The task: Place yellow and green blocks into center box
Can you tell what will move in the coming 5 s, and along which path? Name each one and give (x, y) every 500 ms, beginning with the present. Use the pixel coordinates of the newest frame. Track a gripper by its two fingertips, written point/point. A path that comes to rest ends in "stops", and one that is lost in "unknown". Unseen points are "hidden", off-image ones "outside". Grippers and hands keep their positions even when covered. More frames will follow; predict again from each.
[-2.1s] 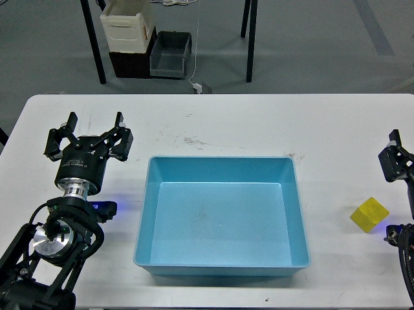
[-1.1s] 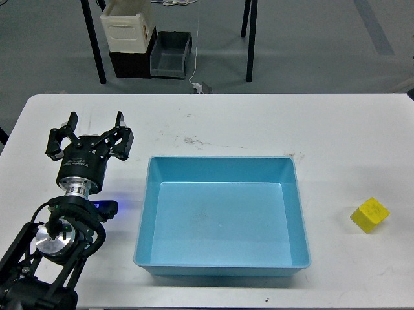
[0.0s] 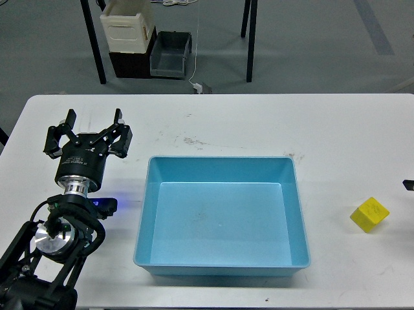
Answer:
yellow block: (369, 214) (369, 214) (369, 214) (370, 213) (371, 212) (357, 161) (259, 164) (227, 206) (228, 220) stops
robot's left gripper: (78, 110)/(121, 110) (79, 110)/(122, 110) (80, 112)/(122, 112) (79, 112)/(121, 112) (78, 112)/(120, 112) (77, 112)/(119, 112) (70, 109)/(113, 108) (55, 105)/(99, 101) (45, 94)/(90, 93) outside/(45, 57) outside/(18, 42)
robot's right gripper: (409, 192)/outside (376, 210)/(398, 183) (364, 217)/(384, 191) (362, 227)/(379, 206) (367, 222)/(372, 216) (360, 136)/(361, 134) (266, 163)/(266, 160) (227, 227)/(228, 200) (227, 212)/(233, 178) (174, 131)/(193, 102) (208, 30)/(220, 36)

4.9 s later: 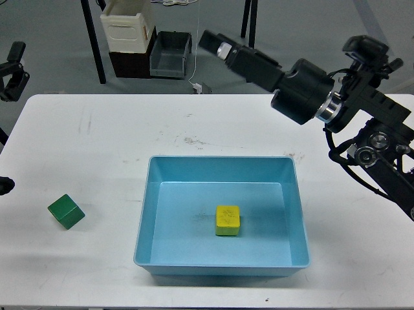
green block: (66, 212) (66, 212) (66, 212) (66, 212) (66, 212) (67, 213) (79, 189) (102, 120) (184, 147) (210, 187) (202, 194)
robot's left gripper: outside/(18, 45) outside (57, 49)/(41, 53) (91, 171)/(68, 145) (75, 213)/(56, 185) (81, 219)/(64, 196) (77, 210)/(72, 204) (89, 119)/(84, 111) (215, 130)/(212, 120) (213, 186)/(212, 171) (202, 205)/(199, 170)
robot's right gripper: (190, 51)/(204, 47) (356, 50)/(342, 80) outside/(399, 141) outside/(410, 158) outside/(409, 163) outside/(413, 163) outside/(413, 164) outside/(413, 164) outside/(410, 167) outside/(412, 167) outside/(407, 167)

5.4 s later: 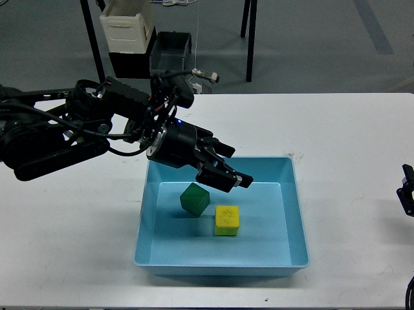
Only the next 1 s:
robot's left gripper: (256, 165)/(236, 144) (105, 30)/(132, 64) (52, 112)/(96, 123)
robot's right gripper: outside/(409, 163) outside/(377, 133) (398, 133)/(353, 141)

